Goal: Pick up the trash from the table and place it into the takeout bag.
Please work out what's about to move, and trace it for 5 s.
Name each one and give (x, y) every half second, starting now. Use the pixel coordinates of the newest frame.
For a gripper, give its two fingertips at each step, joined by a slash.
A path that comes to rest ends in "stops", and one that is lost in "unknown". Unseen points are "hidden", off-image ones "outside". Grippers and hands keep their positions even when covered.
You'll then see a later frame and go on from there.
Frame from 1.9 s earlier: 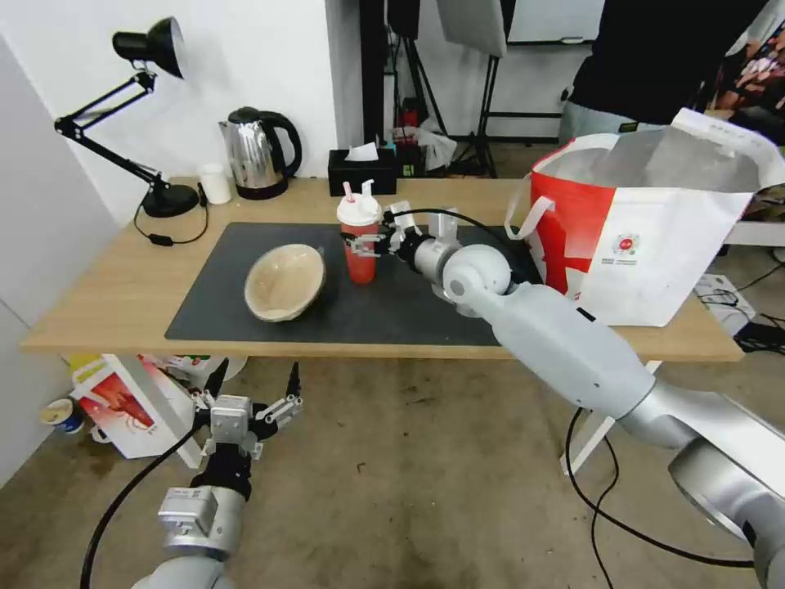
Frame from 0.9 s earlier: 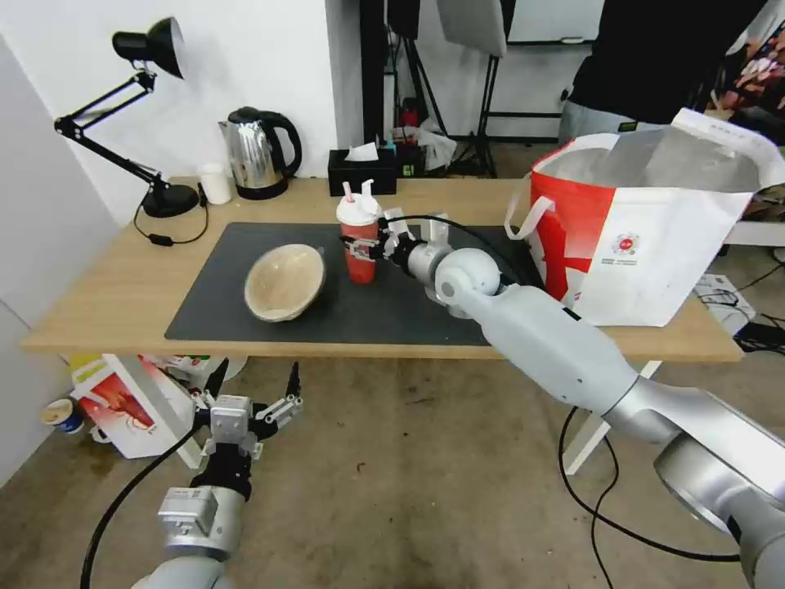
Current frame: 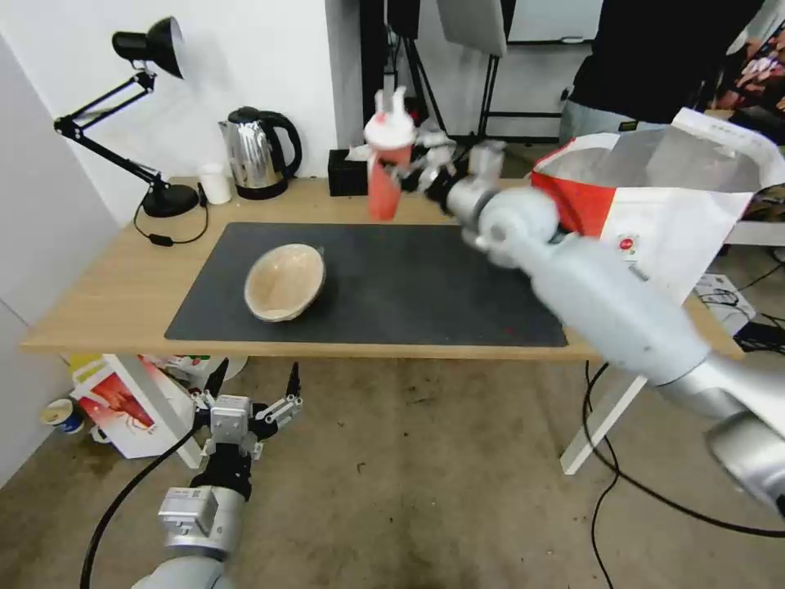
red drink cup with white lid and straw: (388, 161) (473, 115) (568, 106) (641, 95) (659, 100) (645, 136) (632, 172) (594, 206) (586, 212) stops
robot's right gripper: (376, 173)/(373, 174) (477, 116)/(473, 117) (584, 110)/(580, 111) (647, 89)/(643, 89) (657, 100)/(653, 100) (665, 133)/(649, 135) (689, 138)/(637, 146) (708, 133)/(639, 144) (703, 116)/(633, 125) (683, 43)/(605, 40) (619, 117)/(545, 114)

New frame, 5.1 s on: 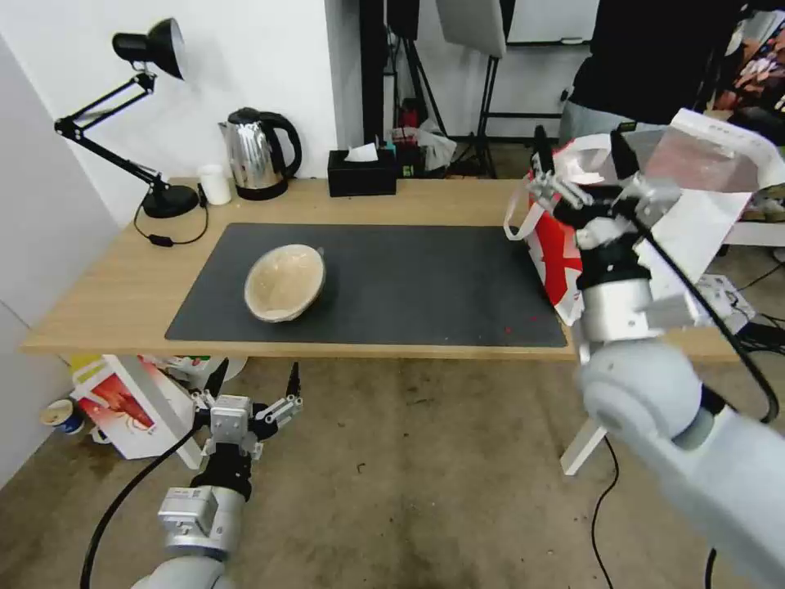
robot's right gripper: (612, 133)/(539, 129) (612, 186)/(531, 187) (627, 245)/(545, 238) (623, 273)/(542, 265) (611, 312)/(535, 302) (603, 341)/(529, 331) (601, 348)/(527, 338) (593, 355)/(519, 349) (587, 362)/(514, 357) stops

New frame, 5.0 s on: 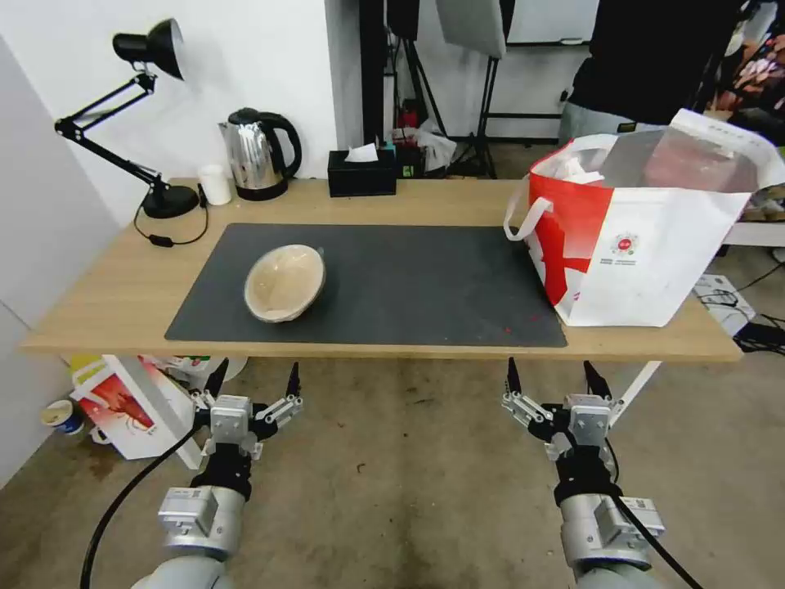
robot's left gripper: (229, 362)/(296, 365) (229, 362)/(296, 365) (229, 362)/(296, 365) (216, 358)/(280, 350) (218, 354)/(272, 332) (231, 354)/(274, 325) (258, 360)/(288, 325) (261, 353)/(284, 313) (245, 334)/(266, 292) (230, 318)/(248, 276) (228, 317)/(245, 276)

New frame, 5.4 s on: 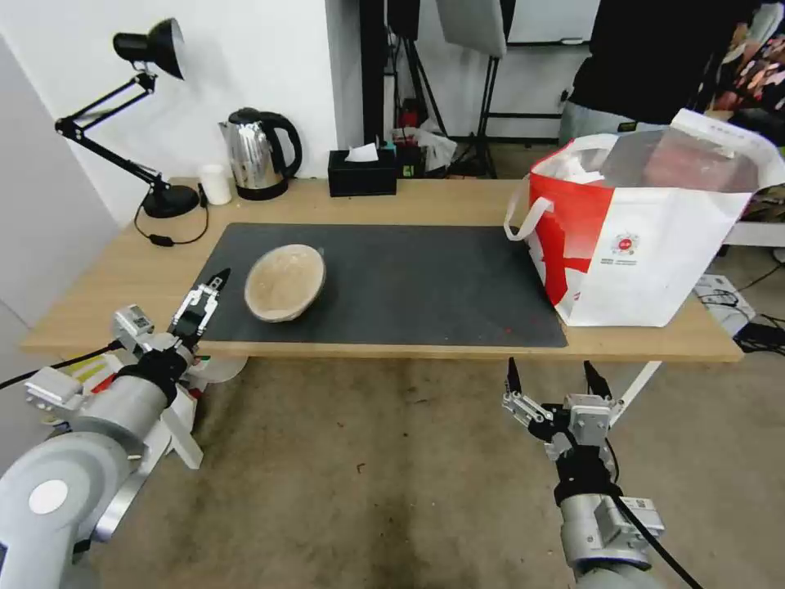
robot's left gripper: (214, 314)/(230, 273) (227, 321)/(245, 282) (234, 321)/(251, 282) (243, 321)/(260, 283) (248, 321)/(266, 283) (255, 316)/(271, 278) (258, 315)/(274, 277) (260, 318)/(276, 280) (265, 311)/(276, 287) (268, 302)/(273, 292) (264, 295)/(264, 295)

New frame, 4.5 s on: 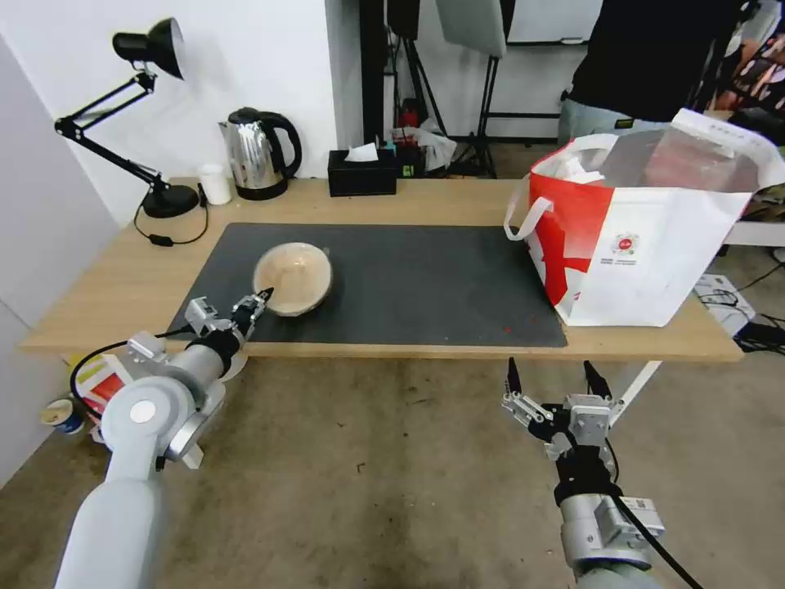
beige disposable bowl: (292, 279) (292, 272) (291, 252) (290, 232) (328, 145) (416, 86) (516, 72) (559, 84) (601, 96) (608, 116) (600, 134)
robot's left gripper: (268, 302)/(273, 292) (264, 295)/(264, 295) (262, 291)/(262, 291) (261, 248)/(261, 247) (281, 166)/(281, 166) (380, 104)/(380, 104) (482, 83)/(482, 83) (538, 89)/(538, 89) (572, 111)/(573, 110) (559, 125)/(559, 125) (558, 139)/(558, 139)

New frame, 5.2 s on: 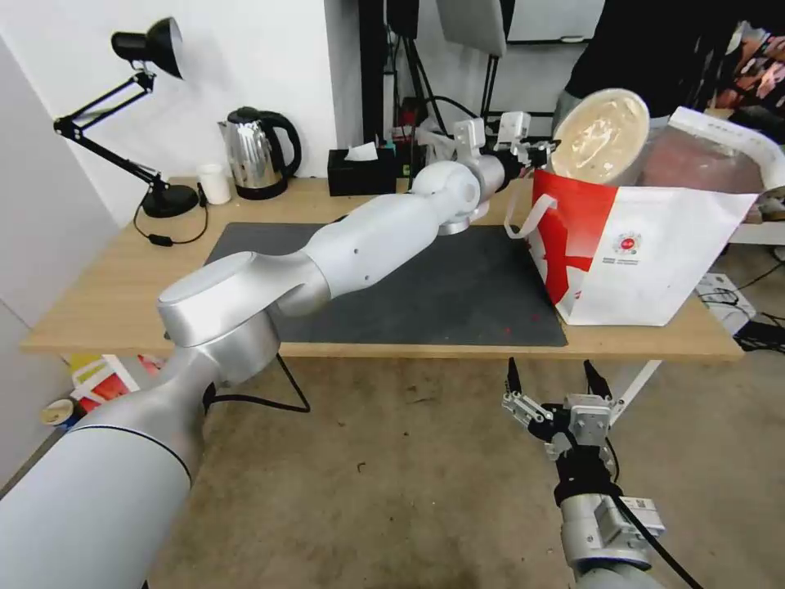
beige disposable bowl: (599, 139) (611, 147) (621, 181) hidden hidden hidden hidden hidden hidden hidden hidden
robot's left gripper: (559, 144)/(559, 144) (570, 153)/(570, 153) (588, 156)/(596, 155) (575, 152)/(611, 151) (557, 112)/(614, 105) (404, 16)/(458, 24) (215, 99)/(276, 120) (170, 245)/(235, 251) (209, 315)/(272, 317) (251, 364)/(310, 368) (245, 364)/(305, 366)

